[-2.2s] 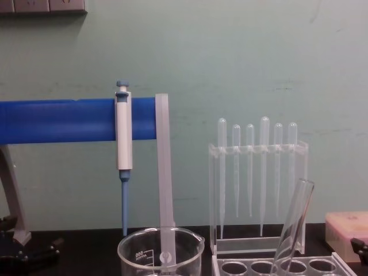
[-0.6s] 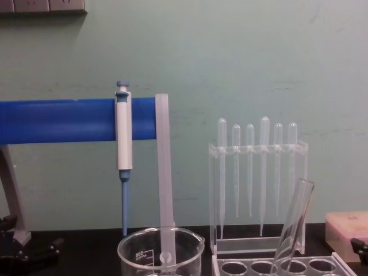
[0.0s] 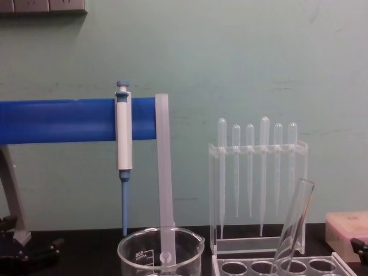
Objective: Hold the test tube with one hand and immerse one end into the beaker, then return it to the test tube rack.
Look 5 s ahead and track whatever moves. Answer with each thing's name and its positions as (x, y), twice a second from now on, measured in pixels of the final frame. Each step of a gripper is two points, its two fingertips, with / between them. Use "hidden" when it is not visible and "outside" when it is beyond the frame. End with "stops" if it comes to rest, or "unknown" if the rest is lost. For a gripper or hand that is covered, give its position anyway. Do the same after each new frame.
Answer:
glass test tube: (285, 255) (285, 255) (285, 255) (285, 255) (285, 255) (285, 255) (285, 255) (285, 255) (285, 255) (285, 255) (282, 237)
robot's right gripper: (357, 245)/outside (357, 245)/outside (357, 245)/outside (357, 245)/outside (367, 243)/outside outside (315, 239)/(357, 222) (270, 209)/(315, 209) (271, 202)/(304, 206) (278, 204)/(291, 205) (277, 194)/(288, 194)

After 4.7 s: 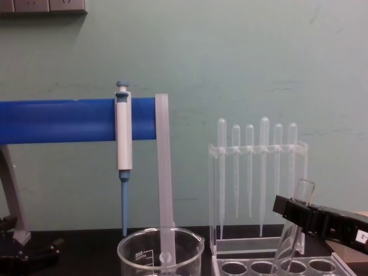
glass test tube: (285, 255) (279, 226) (275, 184) (275, 153) (276, 150) (276, 150) (261, 140) (213, 129) (181, 145) (169, 176) (156, 206)
robot's right gripper: (280, 204)/(291, 205) (270, 176)/(281, 175) (250, 132)/(260, 129) (258, 102)/(267, 100) (258, 99)/(267, 97) (259, 99)/(268, 97) (252, 93)/(262, 91) (195, 75)/(205, 73) (145, 90)/(156, 89) (140, 123)/(151, 120) (138, 158)/(148, 154)

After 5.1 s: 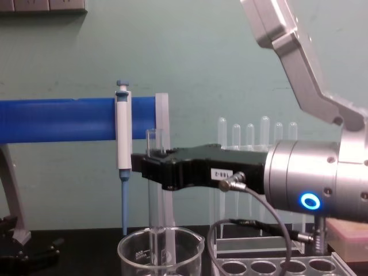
glass test tube: (157, 212) (157, 236) (160, 250) stops
robot's right gripper: (138, 162)/(149, 157) (138, 189)/(149, 184) (142, 205)/(153, 200) (140, 209)/(151, 203) stops

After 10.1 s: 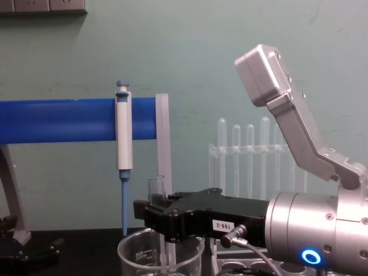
glass test tube: (159, 252) (159, 252) (159, 252) (159, 252) (159, 252) (159, 252) (159, 252) (159, 252) (162, 239) (168, 199) (178, 143)
robot's right gripper: (141, 209)/(151, 203) (141, 209)/(151, 203) (141, 209)/(151, 203) (141, 209)/(151, 203) (141, 209)/(151, 203) (141, 209)/(151, 203) (141, 209)/(151, 203) (141, 209)/(151, 203) (140, 206)/(151, 201) (150, 151)/(161, 147) (158, 90)/(169, 88)

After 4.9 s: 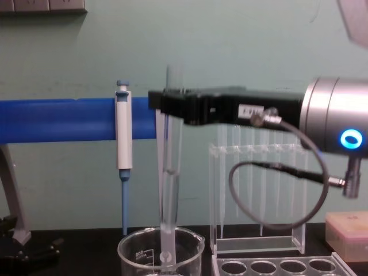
glass test tube: (171, 151) (206, 109) (263, 137) (268, 165) (272, 193) (273, 212) (272, 223) (271, 225) (271, 225) (276, 233) (278, 241)
robot's right gripper: (155, 102)/(166, 99) (194, 59)/(205, 57) (248, 92)/(258, 89) (257, 133)/(267, 130) (258, 153)/(268, 149) (255, 161)/(265, 157) (254, 176)/(264, 172) (254, 179)/(263, 174) (253, 179)/(263, 174) (259, 187)/(269, 182) (260, 199)/(270, 194)

